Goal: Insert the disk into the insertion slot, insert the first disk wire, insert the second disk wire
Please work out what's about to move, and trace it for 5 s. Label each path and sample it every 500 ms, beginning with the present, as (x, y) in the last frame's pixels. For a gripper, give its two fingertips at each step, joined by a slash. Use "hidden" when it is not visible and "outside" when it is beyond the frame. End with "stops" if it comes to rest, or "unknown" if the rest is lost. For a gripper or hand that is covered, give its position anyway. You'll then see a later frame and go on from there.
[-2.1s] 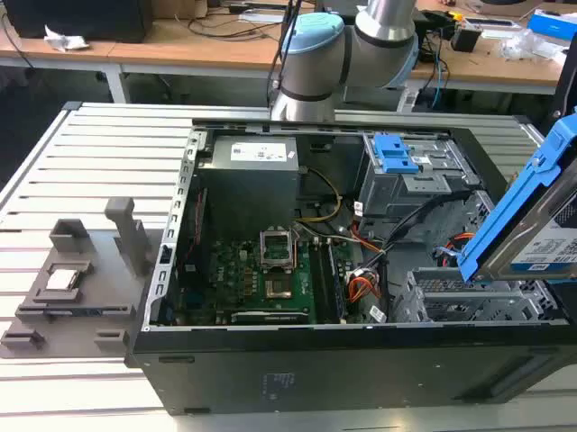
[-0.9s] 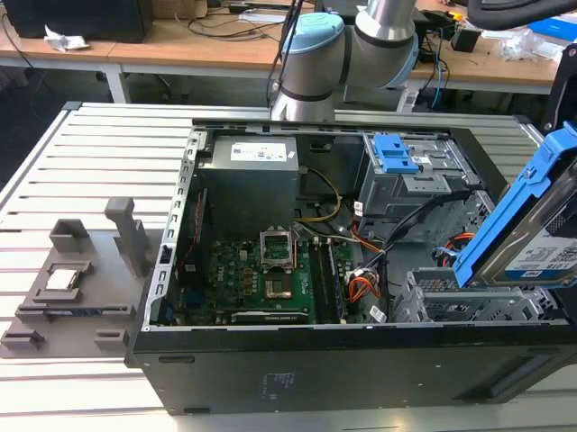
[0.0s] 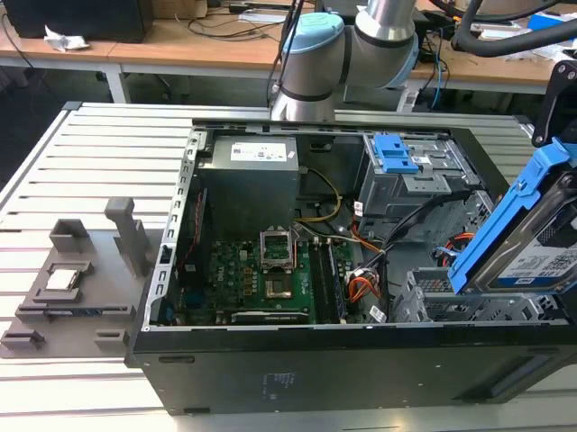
hard disk in blue caddy: (550, 224) (540, 224) (532, 223) (525, 224) (519, 225) (513, 226) (507, 227) (502, 228) (499, 232) (496, 236) (492, 240)
gripper: (533, 211)/(552, 237) (528, 214)/(546, 240) (518, 211)/(534, 236) (511, 212)/(526, 237) (502, 213)/(516, 237) (495, 215)/(509, 238) (490, 215)/(503, 238) (486, 216)/(498, 239) (483, 220)/(495, 243) (481, 224)/(492, 247) (479, 228)/(490, 251)

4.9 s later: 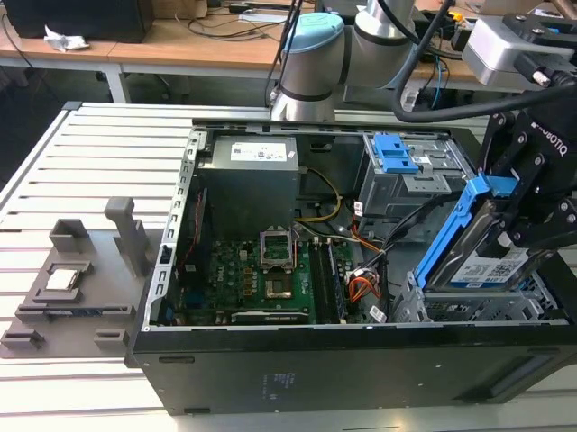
hard disk in blue caddy: (493, 239) (489, 244) (484, 249) (471, 269) (446, 305) stops
gripper: (479, 227)/(490, 250) (476, 231)/(487, 254) (474, 235)/(485, 257) (474, 234)/(485, 258) (473, 231)/(487, 260) (475, 238)/(483, 254) (479, 246)/(479, 246) (479, 246)/(479, 246) (479, 246)/(479, 246) (484, 246)/(484, 247) (488, 249)/(488, 249)

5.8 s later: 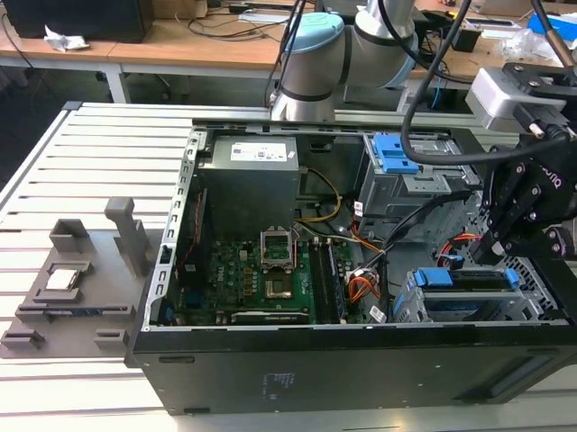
gripper: (487, 255)/(487, 255) (485, 258)/(485, 258) (483, 260)/(484, 260) (482, 262)/(482, 262) (480, 265)/(480, 265) (478, 267)/(479, 267) (485, 267)/(485, 267) (487, 267)/(487, 267) (487, 267)/(487, 267) (487, 267)/(487, 267) (482, 256)/(493, 278)

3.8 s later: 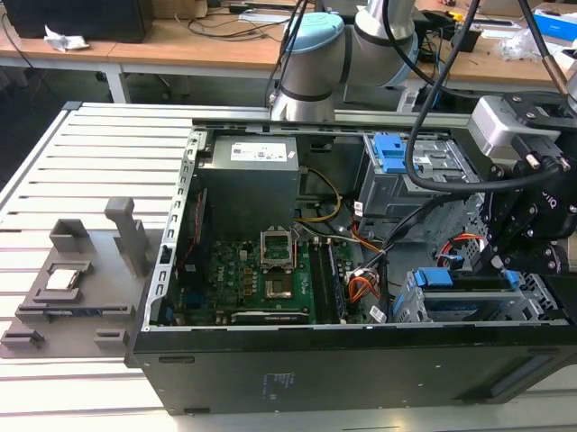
gripper: (487, 267)/(487, 267) (487, 267)/(487, 267) (483, 259)/(491, 275) (481, 253)/(494, 280) (480, 253)/(495, 279) (478, 254)/(498, 280) (478, 248)/(498, 273) (476, 238)/(495, 261) (480, 230)/(498, 252) (485, 225)/(504, 247) (491, 224)/(510, 245)

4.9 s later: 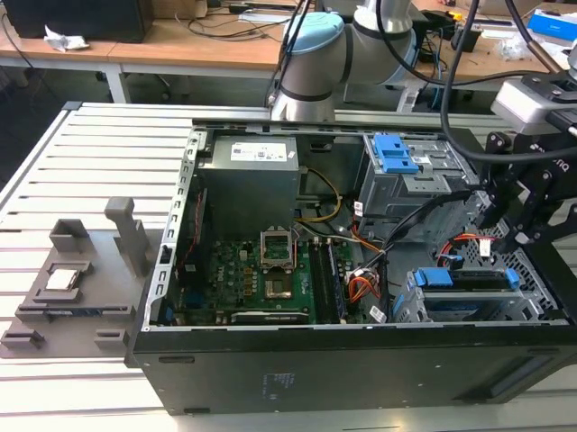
red and orange disk power cable: (465, 240) (465, 241) (466, 241) (466, 241) (466, 241) (466, 241) (462, 241) (459, 244) (459, 251) stops
gripper: (489, 224)/(508, 245) (494, 226)/(513, 247) (497, 229)/(516, 250) (497, 229)/(516, 250) (504, 237)/(508, 242) (504, 237)/(508, 242) (496, 238)/(501, 242) (487, 244)/(491, 249) (493, 257)/(497, 262) stops

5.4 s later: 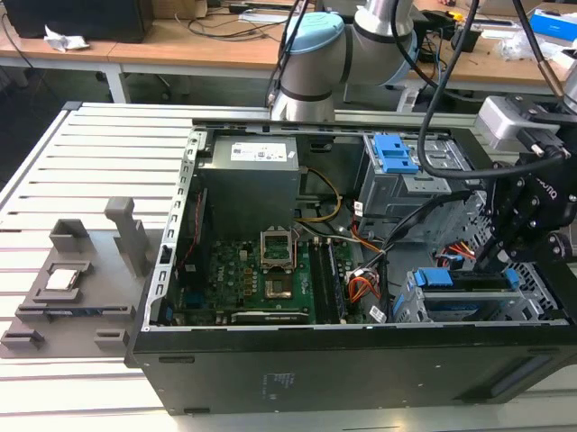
gripper: (490, 258)/(493, 263) (490, 259)/(493, 264) (491, 260)/(494, 265) (492, 260)/(495, 265) (492, 261)/(495, 266) (492, 263)/(495, 268) (490, 265)/(493, 270) (488, 266)/(491, 271) (489, 260)/(495, 271) (496, 251)/(502, 262) (505, 248)/(506, 249)

